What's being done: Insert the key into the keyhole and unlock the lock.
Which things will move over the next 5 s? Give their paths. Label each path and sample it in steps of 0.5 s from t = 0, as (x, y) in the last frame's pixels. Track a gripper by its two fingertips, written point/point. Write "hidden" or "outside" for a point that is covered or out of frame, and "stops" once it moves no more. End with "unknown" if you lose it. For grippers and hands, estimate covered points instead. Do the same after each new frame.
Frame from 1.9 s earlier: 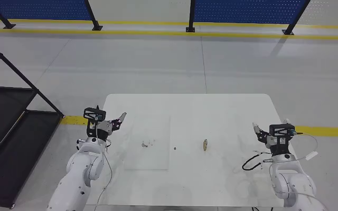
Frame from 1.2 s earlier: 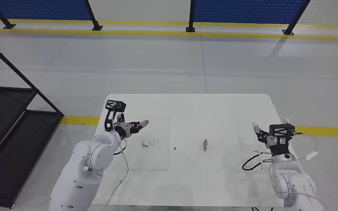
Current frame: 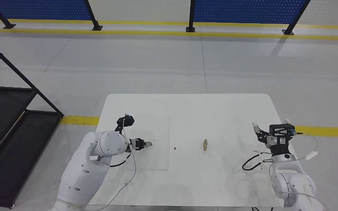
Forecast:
small silver key: (145, 145) (145, 145) (145, 145) (145, 139) (144, 135) (141, 131) (139, 129) stops
robot's left gripper: (129, 146)/(152, 143) (141, 147)/(146, 146) (143, 146)/(144, 146) (143, 141)/(143, 141) (148, 133)/(148, 133) (138, 132)/(138, 132) stops
robot's right gripper: (251, 124)/(288, 122) (251, 124)/(288, 122) (251, 124)/(288, 122) (251, 124)/(288, 122) (251, 124)/(288, 122) (251, 124)/(288, 122) (251, 124)/(288, 122) (218, 126)/(250, 116) (198, 144)/(226, 136) stops

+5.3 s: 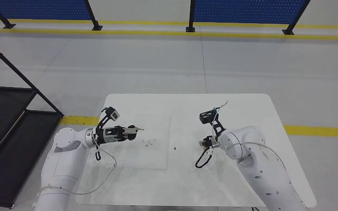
small silver key: (139, 129) (139, 129) (139, 129) (139, 129) (139, 129) (139, 129) (139, 129) (139, 129) (139, 129) (139, 129) (145, 132)
brass padlock: (205, 145) (205, 145) (205, 145) (205, 145) (205, 145) (205, 145) (205, 145) (203, 137) (199, 133) stops
robot's right gripper: (197, 145)/(226, 135) (196, 145)/(224, 136) (192, 148)/(219, 140) (194, 149)/(220, 140) (194, 150)/(218, 142) (196, 149)/(210, 145) (199, 148)/(207, 146) (201, 138)/(201, 138) (196, 132)/(196, 132) stops

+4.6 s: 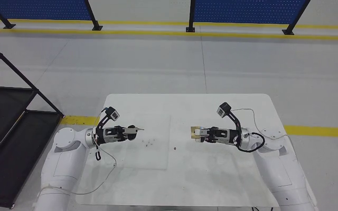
small silver key: (139, 129) (147, 133) (155, 136) (163, 140) (167, 139) (169, 138) (170, 138) stops
brass padlock: (197, 132) (197, 131) (197, 131) (194, 134) (190, 135) (187, 136) (186, 137) (185, 138) stops
robot's left gripper: (138, 131)/(137, 131) (138, 131)/(137, 131) (154, 138)/(154, 138) (161, 141)/(161, 141) (165, 141)/(165, 141) (168, 140)/(168, 140) (169, 139)/(169, 139) stops
robot's right gripper: (194, 134)/(194, 134) (194, 134)/(194, 134) (195, 130)/(195, 130) (190, 135)/(190, 136) (185, 138)/(185, 138) (184, 137)/(184, 137) (182, 137)/(182, 138) (181, 139)/(181, 139) stops

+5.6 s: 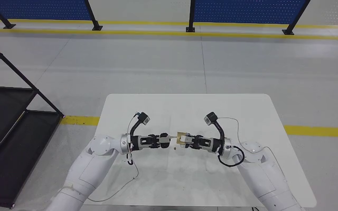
small silver key: (172, 137) (165, 133) (163, 132) (161, 132) (159, 133) (156, 126) (155, 121) (155, 121) (156, 136) (159, 137) (160, 139)
robot's left gripper: (171, 139)/(171, 139) (164, 136)/(164, 136) (162, 136)/(162, 136) (156, 132)/(156, 132) (155, 131)/(155, 131) (153, 122)/(153, 123) (153, 121)/(153, 121) (152, 118)/(152, 118) (155, 136)/(155, 137) (158, 135)/(158, 135) (158, 135)/(158, 135)

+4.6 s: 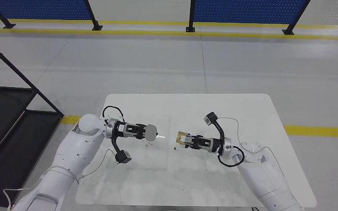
small silver key: (160, 137) (161, 140) (162, 143) (163, 144) stops
brass padlock: (183, 139) (182, 142) (180, 145) (179, 146) stops
robot's left gripper: (158, 135)/(158, 135) (158, 136)/(158, 136) (160, 141)/(160, 141) (162, 142)/(162, 142) (163, 143)/(163, 143) stops
robot's right gripper: (180, 139)/(180, 140) (180, 145)/(180, 145) (177, 148)/(177, 149) (176, 148)/(176, 148) stops

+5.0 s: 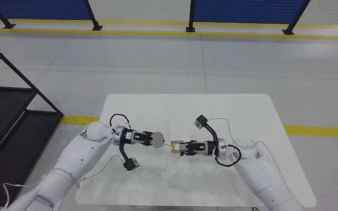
small silver key: (166, 144) (165, 139) (164, 135) (164, 134) (165, 134) (165, 135) (165, 135) (165, 138) (165, 141) stops
brass padlock: (177, 147) (178, 142) (178, 137) (178, 136) (176, 137) (176, 138) (175, 138) (176, 140) (178, 142) stops
robot's left gripper: (164, 142)/(165, 142) (163, 138)/(163, 138) (162, 132)/(162, 132) (163, 131)/(163, 131) (163, 131)/(163, 131) (164, 132)/(164, 132) (164, 133)/(164, 133) (163, 136)/(163, 136) (164, 140)/(164, 140) stops
robot's right gripper: (174, 148)/(174, 149) (175, 143)/(175, 143) (175, 137)/(175, 137) (174, 136)/(174, 136) (173, 137)/(173, 138) (172, 138)/(172, 138) (172, 138)/(172, 138) (173, 140)/(173, 141) (175, 143)/(175, 144) (174, 145)/(174, 145) (173, 146)/(173, 146)

